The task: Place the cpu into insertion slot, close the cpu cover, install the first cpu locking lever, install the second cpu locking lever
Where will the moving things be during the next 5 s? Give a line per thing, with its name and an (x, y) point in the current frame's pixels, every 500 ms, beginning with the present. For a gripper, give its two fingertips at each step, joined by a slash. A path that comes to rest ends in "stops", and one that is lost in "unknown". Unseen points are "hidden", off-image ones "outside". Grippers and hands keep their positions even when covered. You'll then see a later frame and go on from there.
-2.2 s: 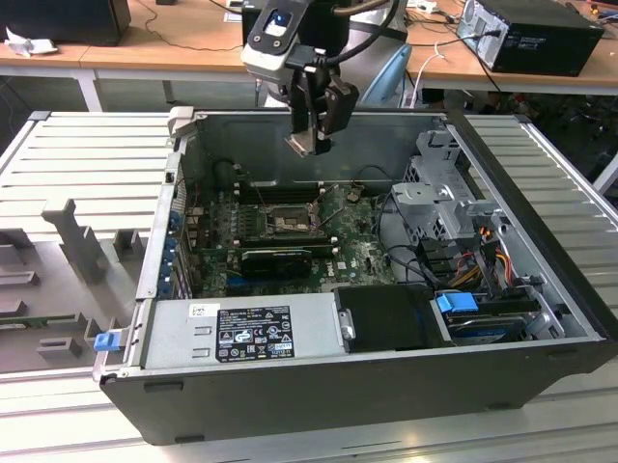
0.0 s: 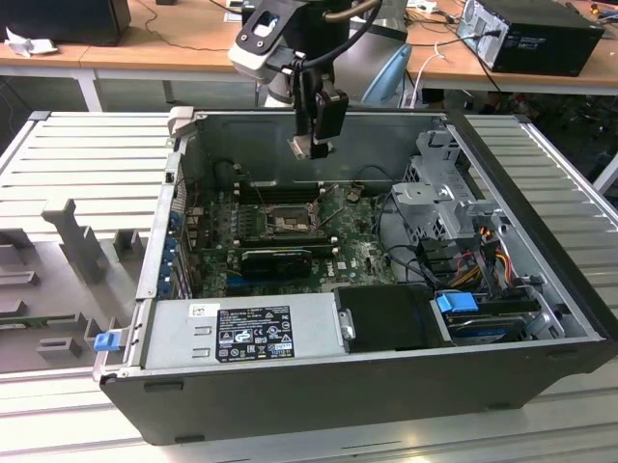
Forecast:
square silver cpu: (312, 146) (312, 146) (312, 147) (312, 149) (312, 150) (312, 151) (312, 152) (312, 155) (312, 157) (310, 164) (309, 167)
gripper: (317, 159)/(306, 139) (316, 159)/(307, 140) (316, 160)/(308, 140) (315, 162)/(309, 142) (315, 163)/(309, 143) (314, 164)/(309, 144) (314, 165)/(310, 145) (313, 167)/(310, 146) (313, 169)/(310, 149) (311, 177)/(308, 157) (309, 181)/(307, 160)

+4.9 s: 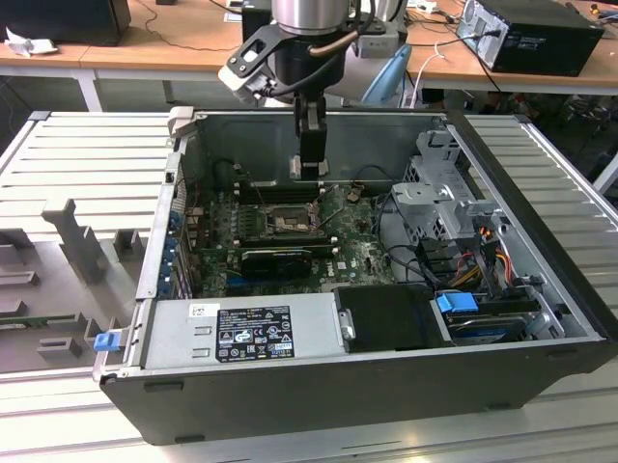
square silver cpu: (309, 167) (307, 170) (305, 173) (301, 177) (299, 183) (298, 190) (297, 195) (297, 198) (296, 202) (295, 209) (294, 214)
gripper: (310, 180)/(307, 160) (308, 183)/(306, 163) (305, 186)/(302, 166) (301, 190)/(297, 169) (300, 197)/(296, 176) (300, 206)/(296, 185) (299, 210)/(295, 189) (298, 212)/(295, 192) (298, 218)/(294, 197) (297, 226)/(294, 205) (295, 225)/(292, 205)

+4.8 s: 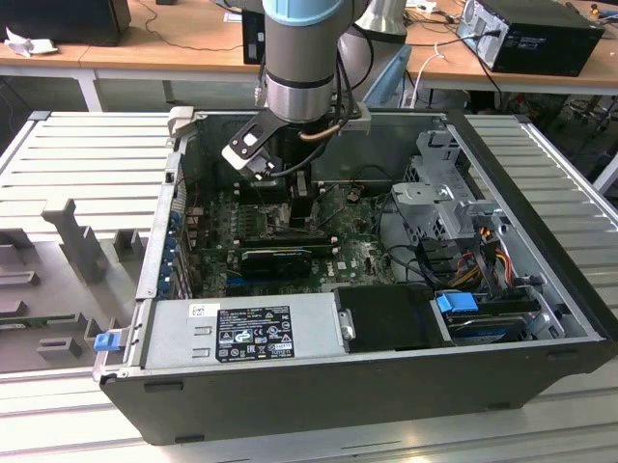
gripper: (296, 227)/(293, 207) (292, 227)/(289, 207) (291, 229)/(289, 210) (291, 231)/(289, 212) (291, 232)/(289, 212) (291, 232)/(289, 212) (291, 232)/(289, 209) (291, 224)/(289, 209) (290, 216)/(290, 215) (290, 213)/(290, 213) (290, 210)/(290, 210)

